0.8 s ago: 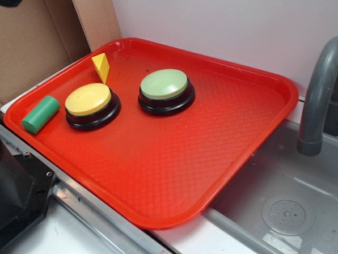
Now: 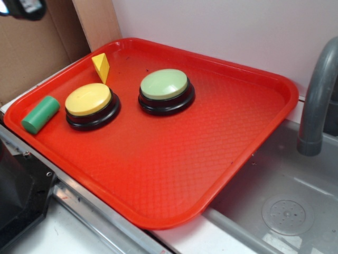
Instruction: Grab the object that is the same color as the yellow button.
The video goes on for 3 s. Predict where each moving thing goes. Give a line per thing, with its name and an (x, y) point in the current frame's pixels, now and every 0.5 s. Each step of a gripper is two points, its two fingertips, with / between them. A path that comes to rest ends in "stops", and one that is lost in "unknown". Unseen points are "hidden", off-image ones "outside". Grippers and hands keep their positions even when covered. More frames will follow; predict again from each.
yellow triangular block: (101, 67) (101, 67) (101, 67) (102, 67) (103, 67) (99, 58) (96, 53)
robot's right gripper: (11, 18)/(38, 22) (52, 32)/(83, 28) (76, 50)/(109, 42) (93, 71)/(123, 61) (99, 77)/(125, 69) (103, 77)/(118, 74) (97, 52)/(112, 51)

